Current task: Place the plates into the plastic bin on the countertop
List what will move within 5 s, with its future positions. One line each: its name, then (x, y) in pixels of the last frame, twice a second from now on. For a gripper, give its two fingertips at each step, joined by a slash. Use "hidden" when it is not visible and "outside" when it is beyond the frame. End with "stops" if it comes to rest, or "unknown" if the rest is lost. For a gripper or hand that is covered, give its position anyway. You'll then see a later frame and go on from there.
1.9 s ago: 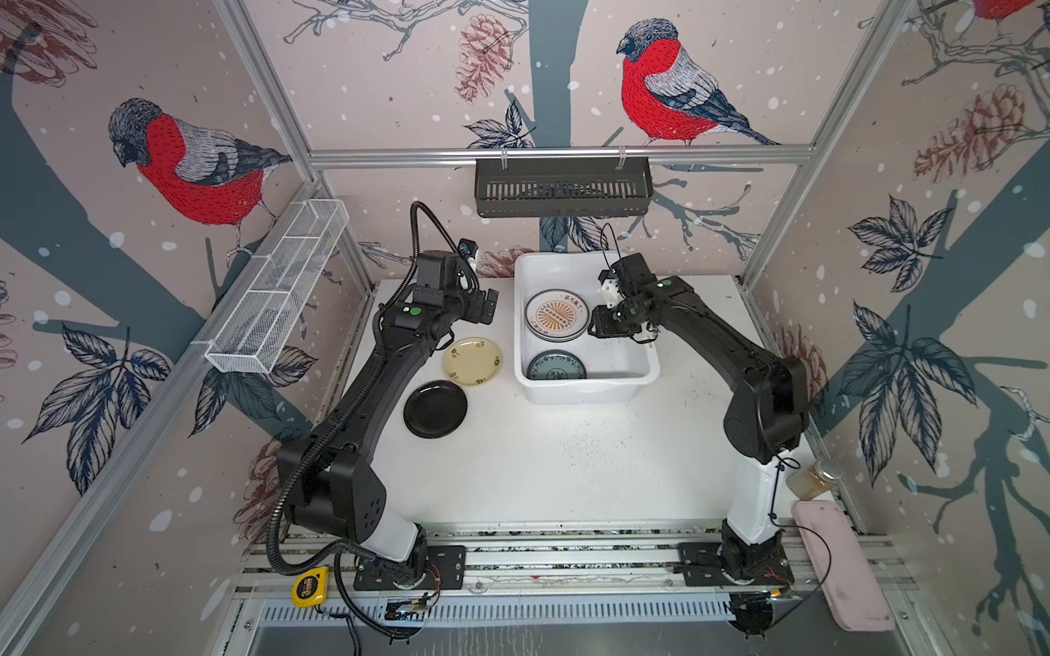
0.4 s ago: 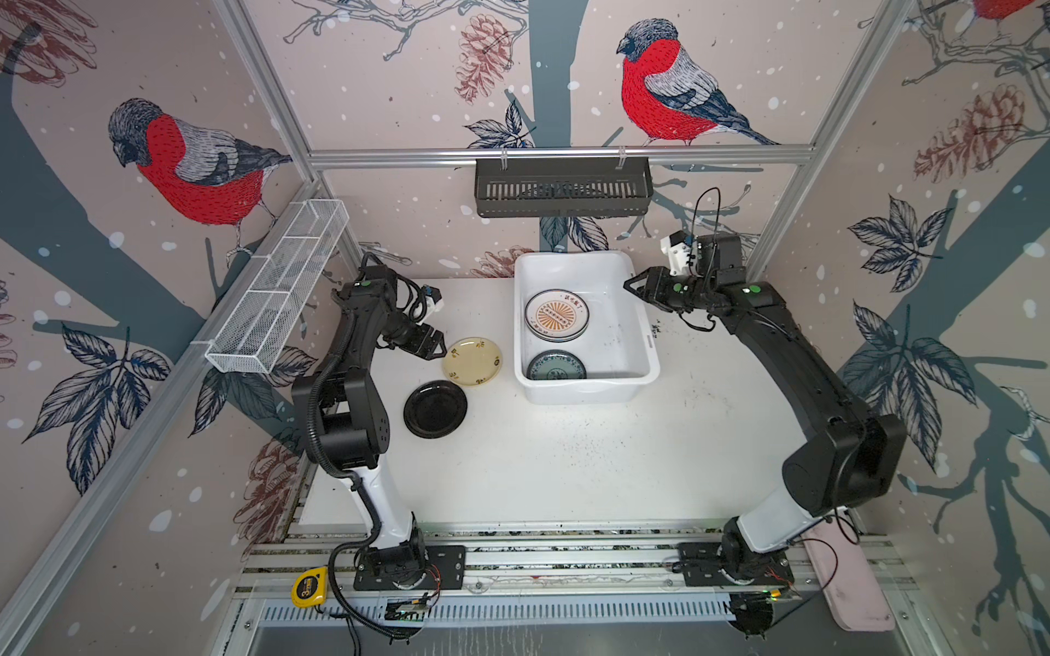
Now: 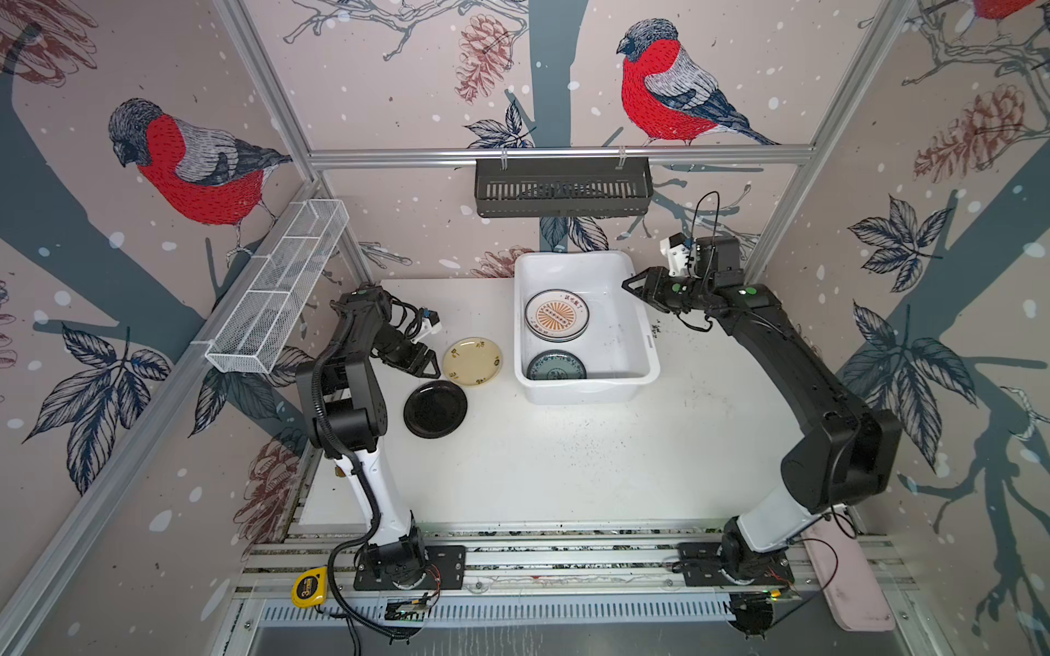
black plate: (435, 408) (435, 408) (435, 408) (439, 411) (445, 416) (446, 411) (442, 388) (449, 359) (476, 323) (515, 319) (532, 322)
robot's left gripper: (420, 369)/(438, 376) (411, 384)/(427, 389) (411, 399)/(424, 402) (415, 407)/(423, 409) (422, 410)/(425, 410) (424, 405)/(426, 405) (417, 377)/(418, 377) (426, 345)/(428, 345) (449, 306)/(451, 306) (495, 301)/(496, 302) (509, 302)/(511, 303)
robot's right gripper: (623, 284)/(634, 291) (622, 286)/(632, 293) (618, 289)/(628, 296) (617, 290)/(626, 297) (615, 290)/(624, 297) (613, 290)/(622, 297) (612, 286)/(620, 293) (605, 279)/(613, 285) (579, 280)/(589, 285) (564, 292)/(576, 294) (558, 317)/(571, 316)

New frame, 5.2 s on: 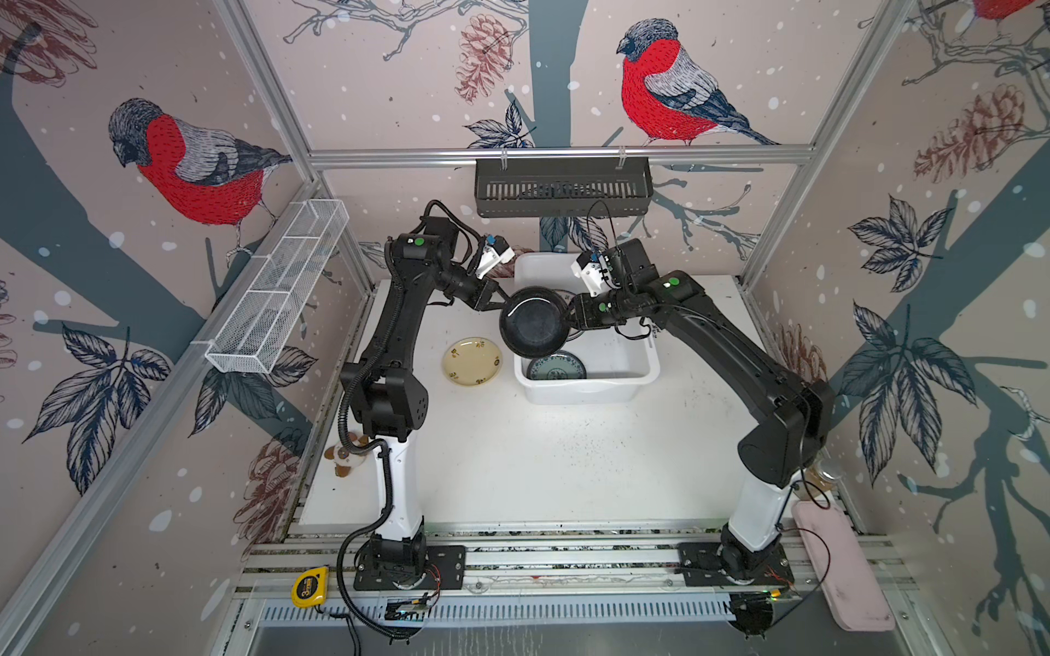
black plate: (535, 323) (540, 326) (561, 318) (577, 314) (574, 327) (571, 339) (569, 352) (565, 363) (564, 365) (567, 367) (557, 370)
robot's left gripper: (511, 304)/(512, 305) (517, 308)/(518, 309) (512, 303)/(524, 312) (471, 272)/(491, 286) (463, 268)/(487, 283) (464, 274)/(487, 286) (465, 273)/(488, 284) (464, 278)/(488, 289) (463, 280)/(487, 292) stops
robot's right gripper: (560, 320)/(570, 320) (565, 324)/(566, 324) (574, 318)/(576, 319) (600, 315)/(602, 315) (600, 323)/(602, 323) (600, 336)/(601, 336) (586, 347)/(588, 347) (583, 361)/(585, 361) (583, 365)/(585, 366) (586, 369)/(591, 369) (587, 370)/(594, 371)

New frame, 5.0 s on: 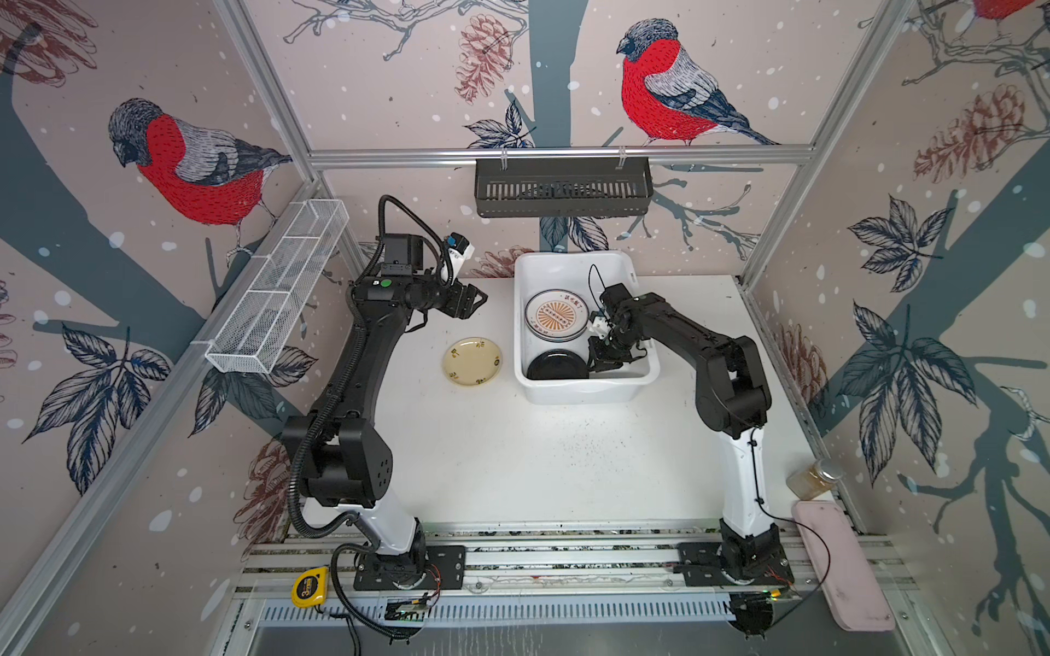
robot's left gripper: (462, 286)/(485, 298) (461, 292)/(485, 304) (456, 320)/(481, 327) (443, 345)/(464, 342) (439, 351)/(457, 347) (443, 358)/(456, 354) (446, 360)/(458, 357) (450, 362)/(459, 359) (451, 362)/(461, 359) (453, 363)/(457, 362) (453, 352)/(454, 351)
robot's right gripper: (587, 370)/(594, 370) (587, 362)/(596, 363) (587, 343)/(596, 343) (590, 317)/(599, 318) (596, 319)/(604, 321) stops

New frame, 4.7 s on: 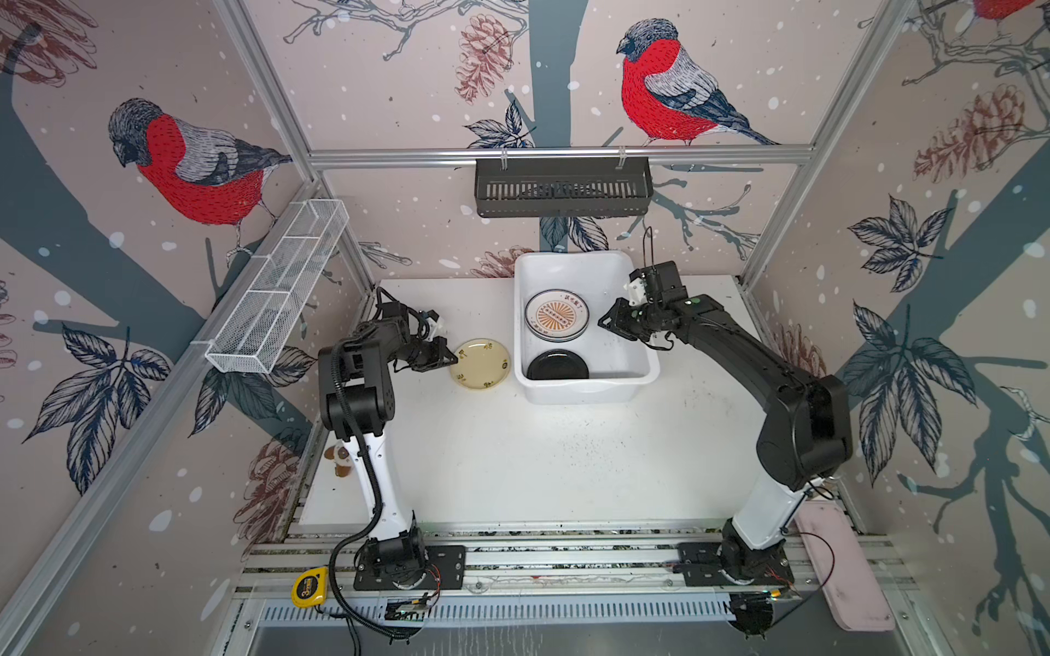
yellow plate: (481, 364) (476, 344) (472, 320) (477, 309) (494, 307) (507, 310) (514, 314) (518, 314) (526, 311) (548, 311) (582, 319)
robot's left gripper: (455, 362)/(456, 361) (450, 340)/(452, 340) (444, 315)/(446, 315) (444, 298)/(446, 298) (465, 298)/(467, 298) (479, 302)/(480, 302) (487, 306)/(489, 306) (490, 304)/(492, 304) (488, 304)/(498, 305) (480, 299)/(496, 302) (463, 300)/(483, 305)
robot's right gripper: (599, 323)/(606, 326) (596, 314)/(603, 318) (567, 299)/(577, 303) (536, 300)/(547, 304) (529, 305)/(540, 308) (532, 308)/(543, 311) (541, 313)/(543, 313) (544, 315)/(545, 316) (548, 312)/(550, 312) (574, 313)/(576, 313) (613, 318)/(615, 319)

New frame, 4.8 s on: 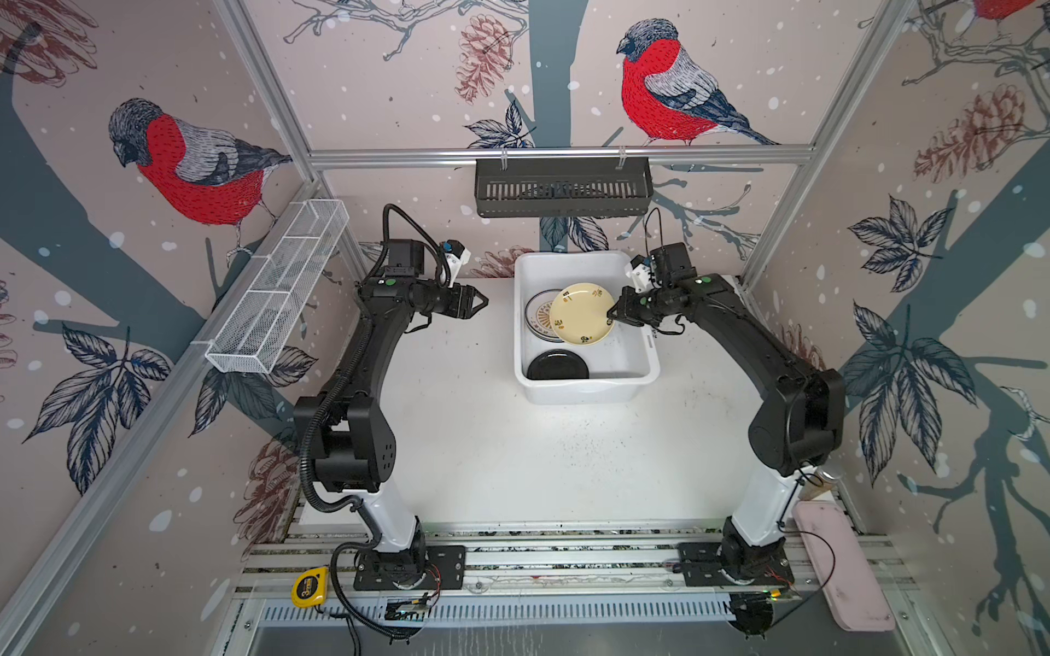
yellow plate: (582, 313) (581, 328) (579, 344) (575, 358) (573, 362) stops
robot's right gripper: (607, 315)/(609, 315) (610, 324)/(611, 324) (603, 339)/(604, 339) (597, 350)/(598, 350) (595, 357)/(596, 357) (596, 358)/(598, 359) (597, 361)/(600, 361) (596, 362)/(600, 362) (594, 362)/(602, 362) stops

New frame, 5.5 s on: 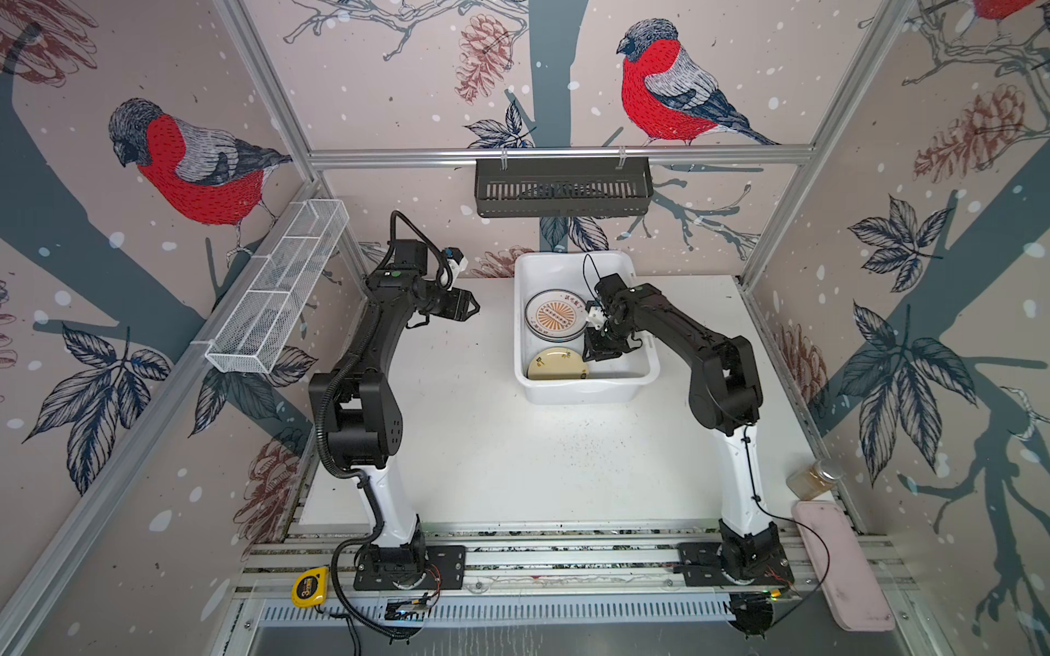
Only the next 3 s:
robot's left gripper: (459, 304)/(479, 308) (458, 305)/(478, 310) (456, 304)/(479, 309) (450, 295)/(480, 301) (438, 299)/(473, 308) (417, 318)/(456, 318) (407, 357)/(448, 355)
robot's right gripper: (583, 360)/(594, 359) (580, 361)/(590, 361) (581, 342)/(594, 342) (593, 288)/(607, 290) (628, 267)/(666, 273) (684, 294)/(724, 301) (739, 350)/(778, 370)

